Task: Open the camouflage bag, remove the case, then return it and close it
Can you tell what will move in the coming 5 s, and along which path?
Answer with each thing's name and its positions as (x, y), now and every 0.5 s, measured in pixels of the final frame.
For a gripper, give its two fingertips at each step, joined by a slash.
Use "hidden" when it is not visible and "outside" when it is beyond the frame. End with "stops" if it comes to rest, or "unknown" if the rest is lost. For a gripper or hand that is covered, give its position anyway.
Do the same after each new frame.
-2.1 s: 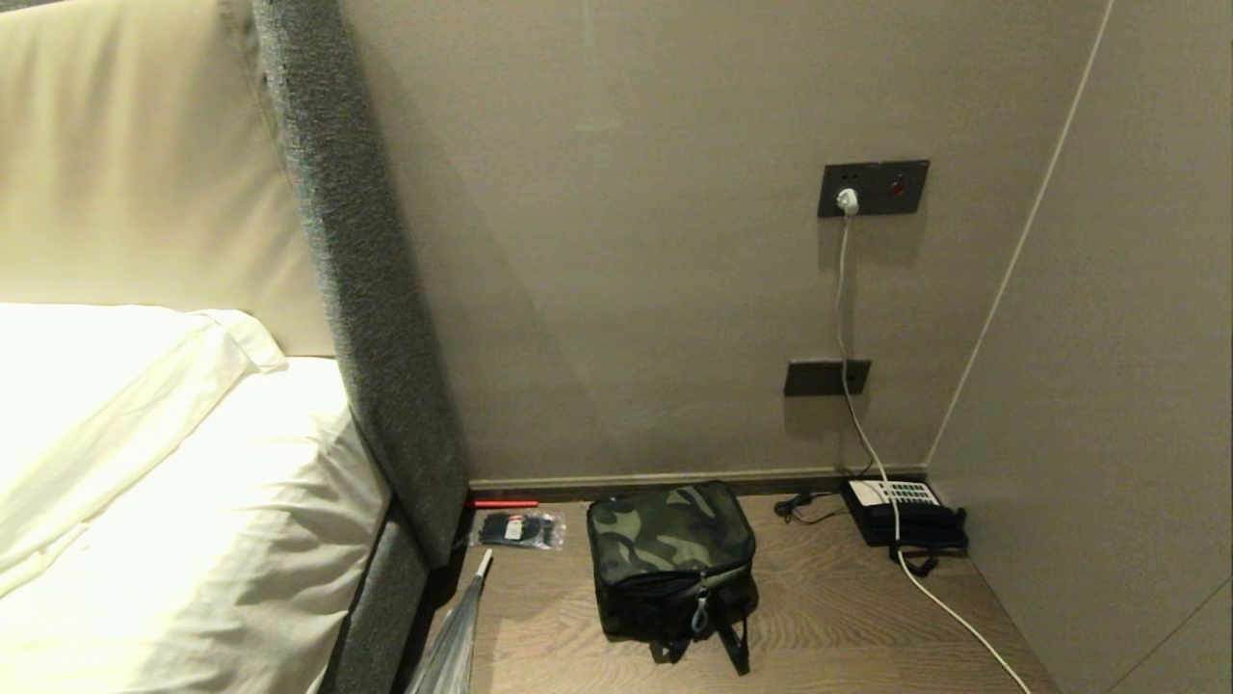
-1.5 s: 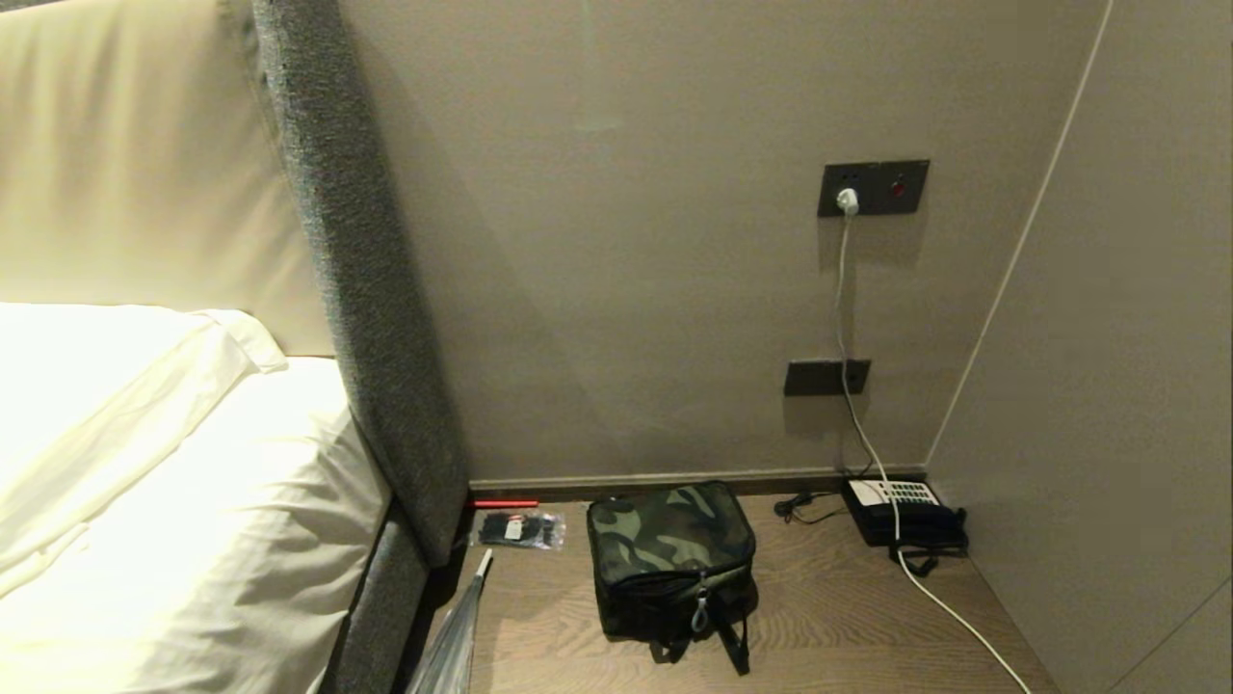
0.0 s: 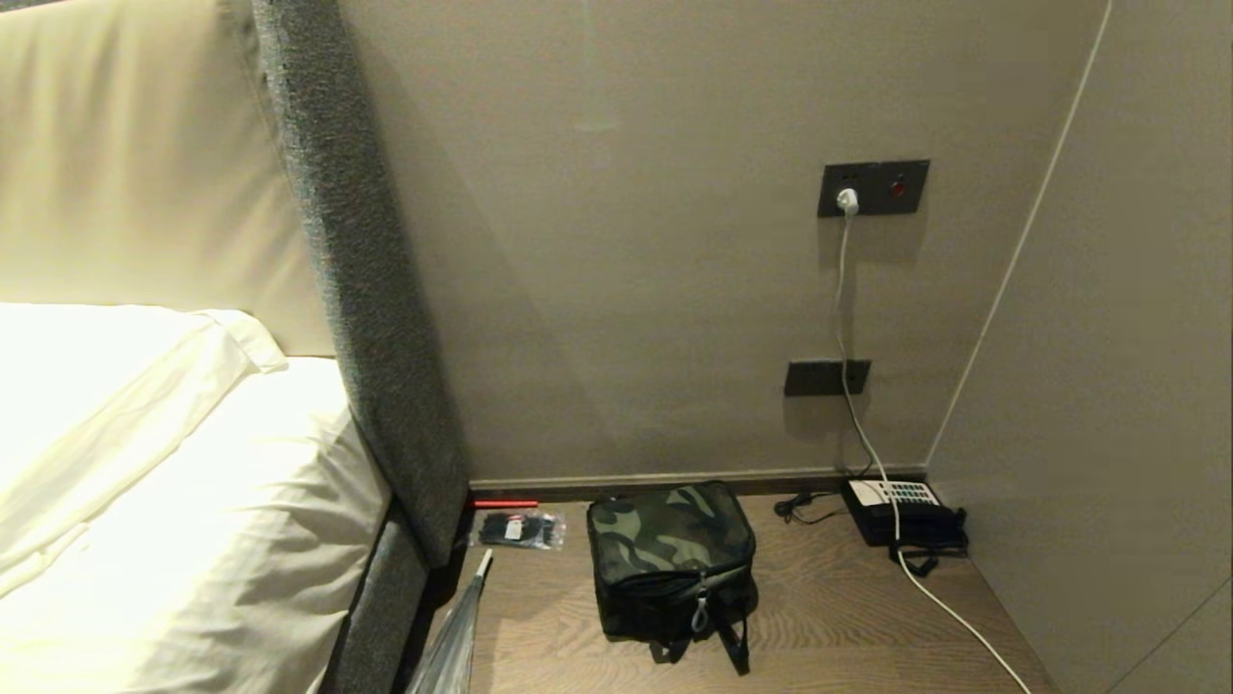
camouflage bag: (672, 563) (672, 563) (672, 563) (672, 563) (672, 563) (672, 560) (672, 541) (672, 513) (674, 483) (675, 454) (677, 426)

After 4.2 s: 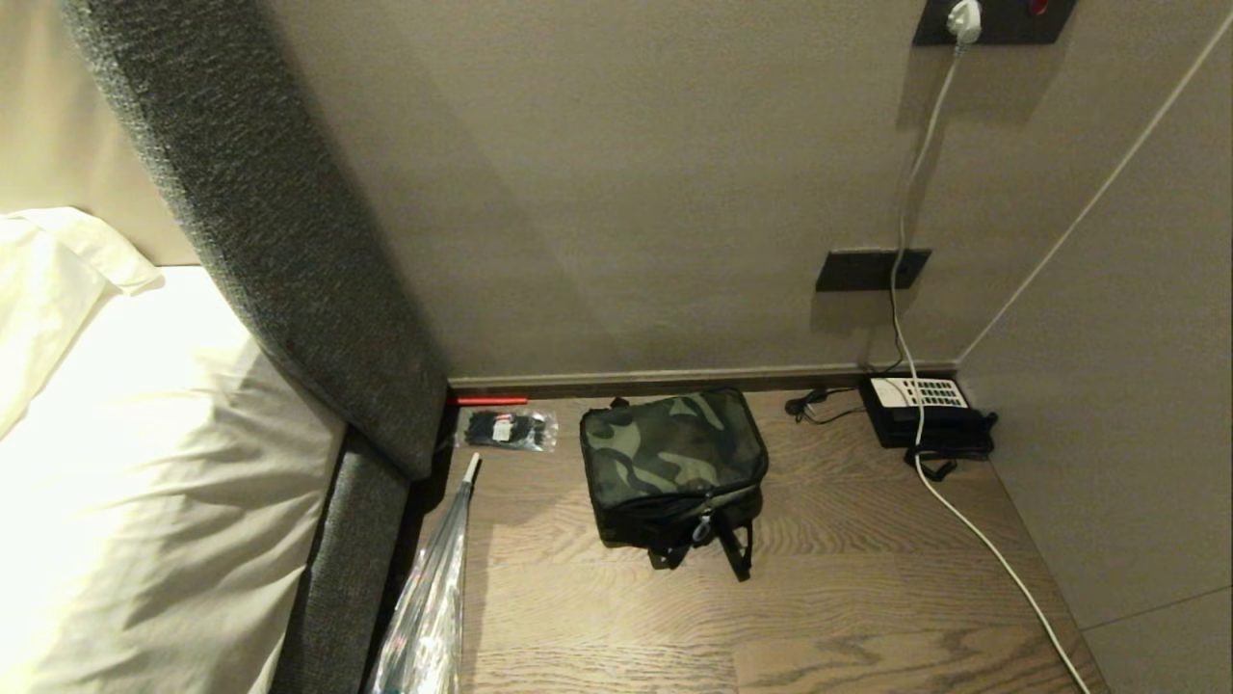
camouflage bag: (674, 470) (676, 443) (678, 414) (682, 385) (687, 355) (691, 326) (697, 299) stops
robot's right gripper: outside outside outside outside outside outside outside outside outside outside (1043, 521)/(1045, 522)

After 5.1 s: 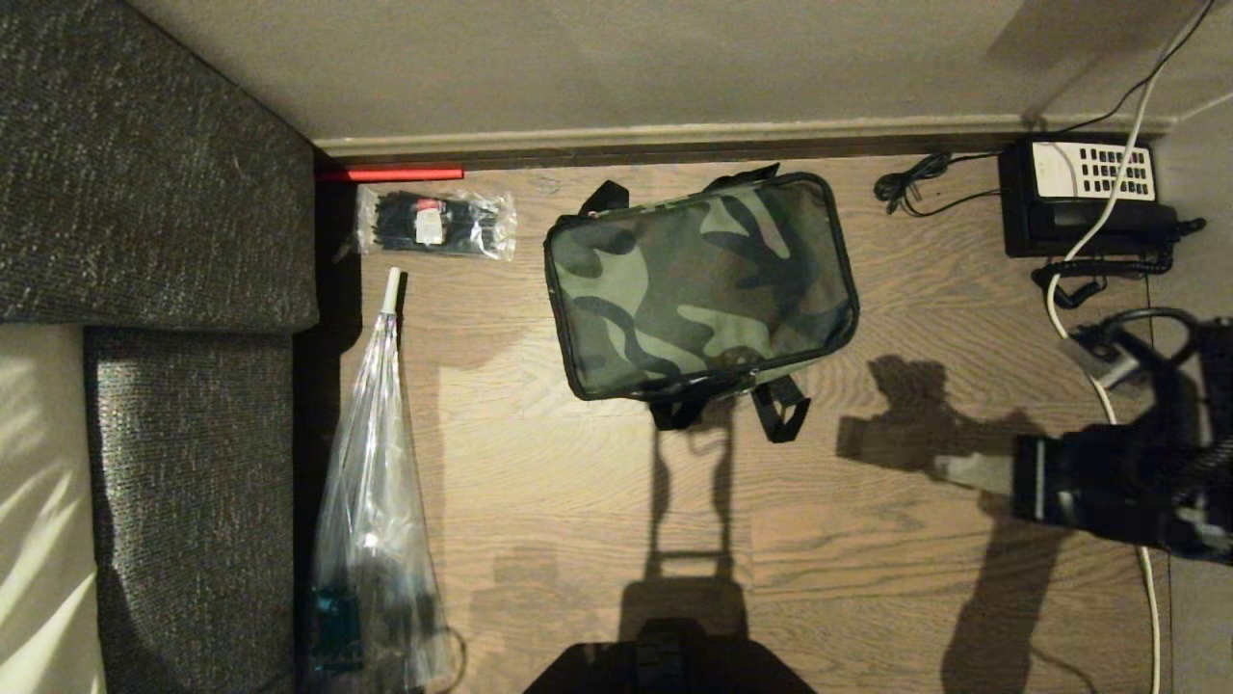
robot's right gripper: (949, 480)/(951, 480) (771, 434)/(782, 435) (718, 456)/(762, 447) (705, 430)/(760, 418) (701, 412)/(760, 398) (704, 412)/(764, 397) (703, 421)/(764, 396) (700, 404)/(762, 381) (704, 400)/(754, 382) (729, 391)/(730, 391) (736, 403)/(737, 402)

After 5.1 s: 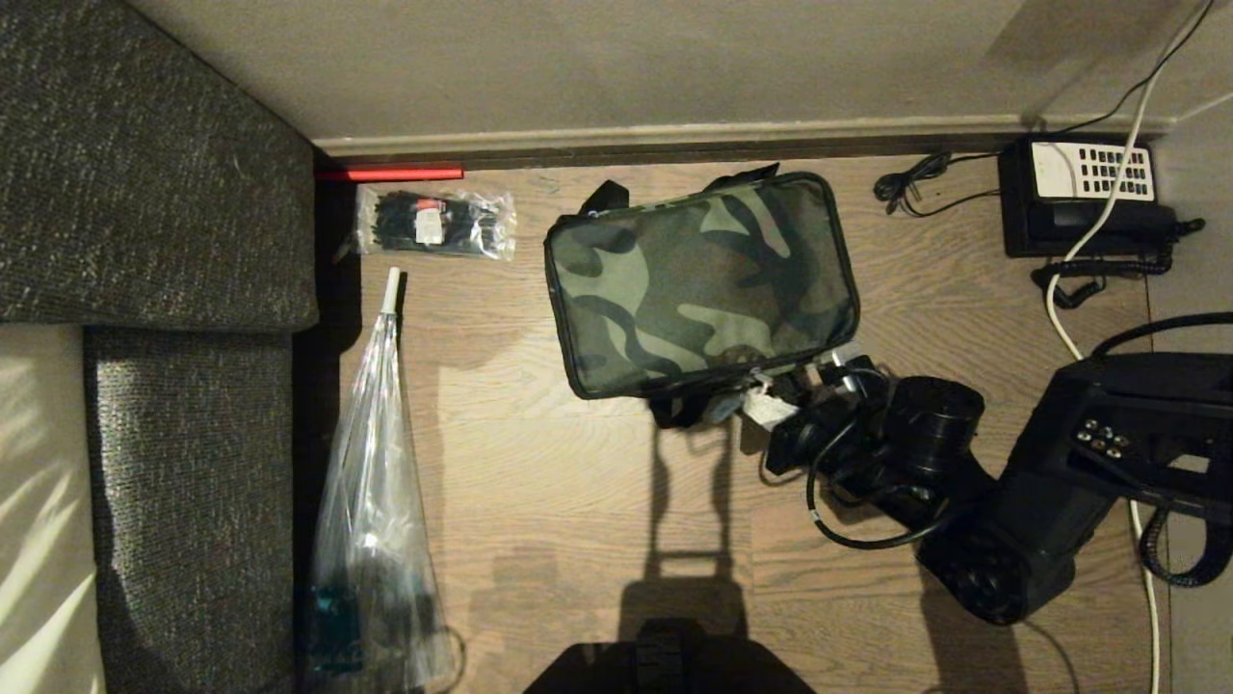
robot's right gripper: (737, 407)/(739, 407) (752, 445)/(753, 445) (772, 432)/(773, 432) (800, 422)/(801, 422) (825, 420)/(825, 419) (850, 415)/(851, 414) (886, 410)/(886, 410) (906, 397)/(906, 397) (905, 384)/(906, 384) (905, 370)/(906, 370) (911, 334)/(912, 334)

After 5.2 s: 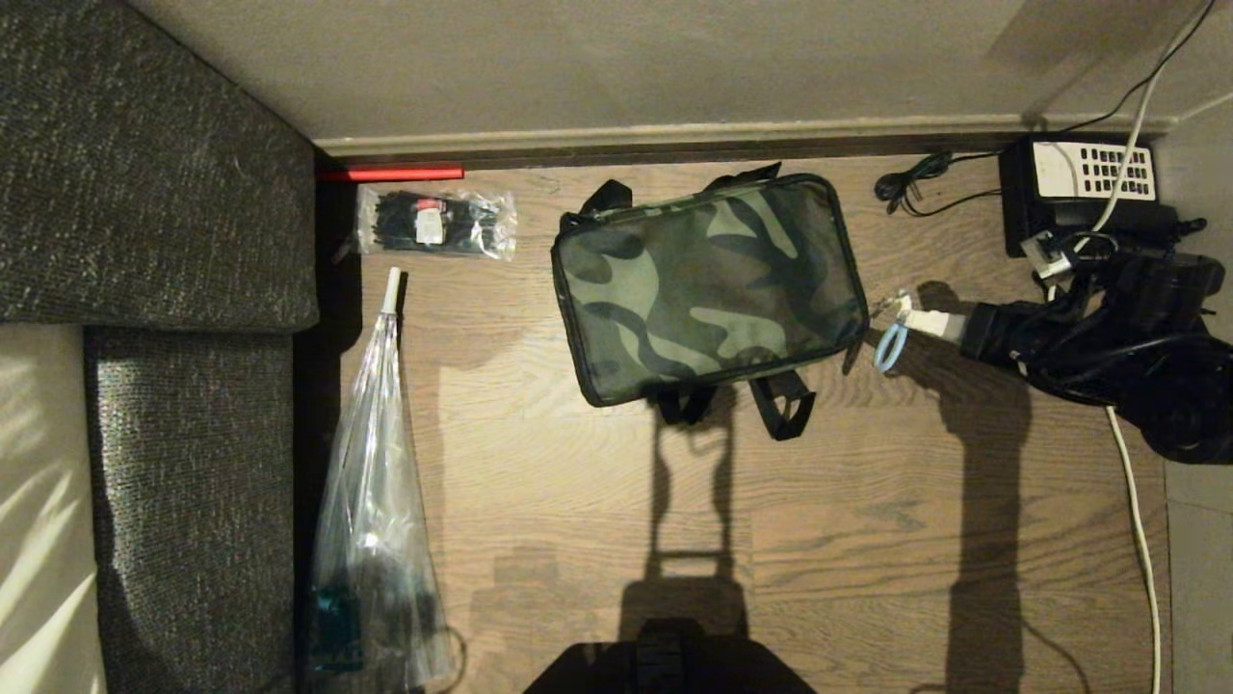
robot's right gripper: (909, 322)/(910, 323) (892, 299)/(892, 299) (883, 293)/(884, 294) (880, 300)/(880, 301) (880, 346)/(880, 346) (886, 328)/(887, 328) (881, 328)/(881, 327) (887, 282)/(888, 281) (868, 258)/(869, 258) (860, 247)/(861, 246) (856, 227)/(857, 226)

